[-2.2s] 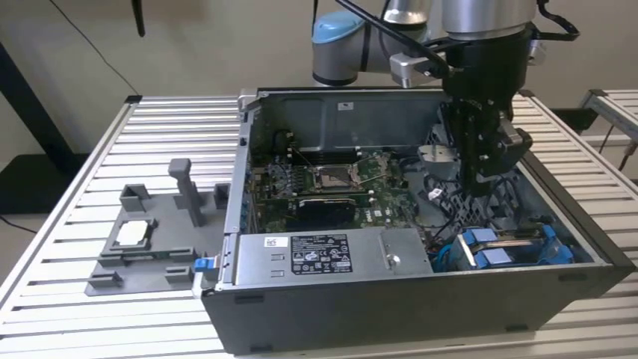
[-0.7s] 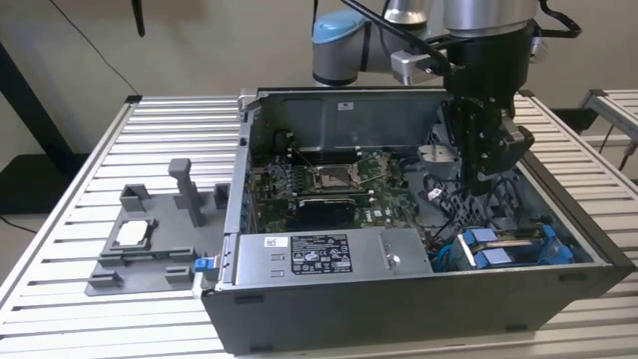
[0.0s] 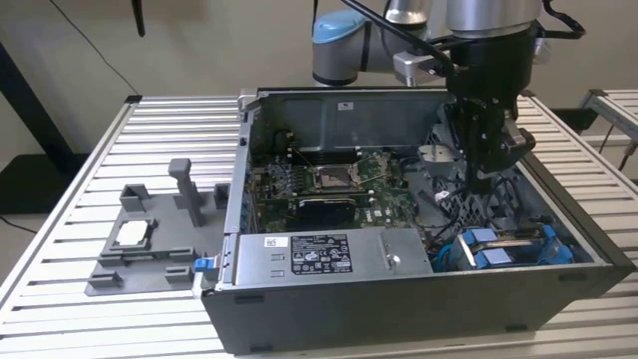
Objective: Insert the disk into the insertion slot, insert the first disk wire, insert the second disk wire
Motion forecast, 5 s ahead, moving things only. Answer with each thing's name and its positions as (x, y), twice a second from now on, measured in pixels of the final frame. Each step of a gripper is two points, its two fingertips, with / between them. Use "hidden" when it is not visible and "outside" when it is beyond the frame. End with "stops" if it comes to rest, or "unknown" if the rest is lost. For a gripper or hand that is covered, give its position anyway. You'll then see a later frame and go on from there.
black disk cable with connector: (458, 199) (458, 200) (455, 198) (455, 198) (455, 199) (460, 202) (464, 205) (469, 208) stops
gripper: (474, 188)/(477, 191) (476, 189)/(479, 192) (475, 188)/(482, 194) (474, 189)/(481, 195) (474, 189)/(480, 195) (477, 192)/(480, 195) (483, 195)/(486, 198) (493, 200)/(496, 202) (497, 203)/(500, 206) stops

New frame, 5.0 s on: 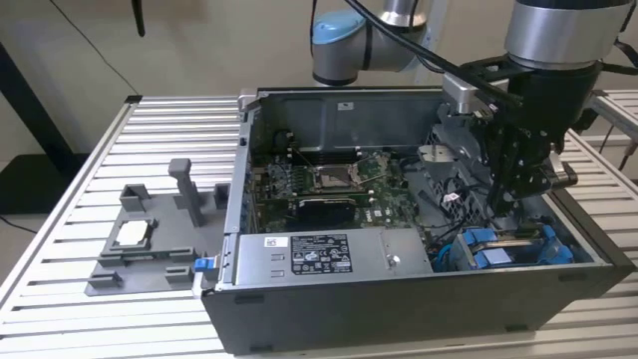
gripper: (496, 206)/(499, 209) (498, 207)/(501, 211) (503, 209)/(506, 212) (510, 210)/(513, 213) (504, 211)/(507, 214) (505, 214)/(508, 218) (508, 216)/(510, 219) stops

